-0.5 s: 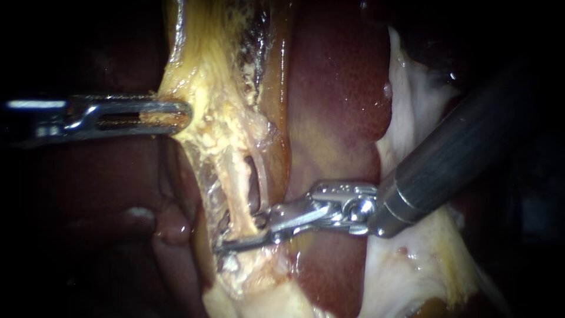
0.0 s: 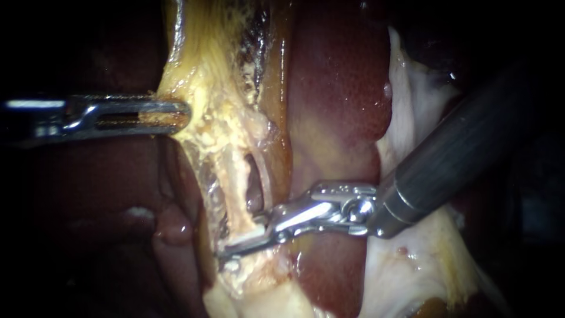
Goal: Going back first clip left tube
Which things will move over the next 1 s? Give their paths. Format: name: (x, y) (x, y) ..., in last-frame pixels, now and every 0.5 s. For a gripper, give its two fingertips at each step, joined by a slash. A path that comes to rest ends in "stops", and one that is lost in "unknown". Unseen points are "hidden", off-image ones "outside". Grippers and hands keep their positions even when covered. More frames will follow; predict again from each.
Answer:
right gripper: (226, 231)/(218, 257) (250, 202)/(254, 247) (312, 160)/(322, 216)

